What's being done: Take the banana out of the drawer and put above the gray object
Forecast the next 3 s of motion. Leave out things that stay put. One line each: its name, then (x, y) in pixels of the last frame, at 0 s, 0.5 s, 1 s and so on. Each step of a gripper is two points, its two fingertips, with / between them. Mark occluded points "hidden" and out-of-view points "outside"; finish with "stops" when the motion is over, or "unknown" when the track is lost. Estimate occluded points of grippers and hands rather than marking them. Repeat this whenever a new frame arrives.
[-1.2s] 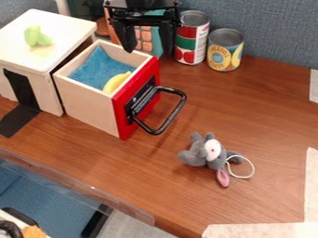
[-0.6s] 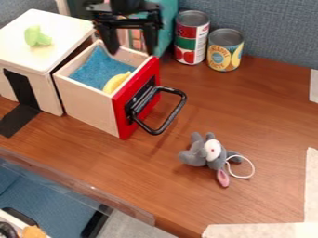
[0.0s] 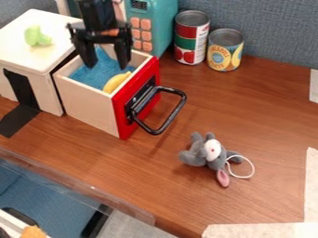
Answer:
yellow toy banana: (116, 84) (116, 84) (127, 82) (157, 77) (186, 71) (205, 90) (213, 114)
black robot gripper: (91, 67)/(123, 69) (95, 83)/(124, 82) (110, 89)/(137, 87) (143, 82)/(166, 82) (176, 75)/(195, 76) (196, 93)/(214, 96) (203, 116)/(222, 121)

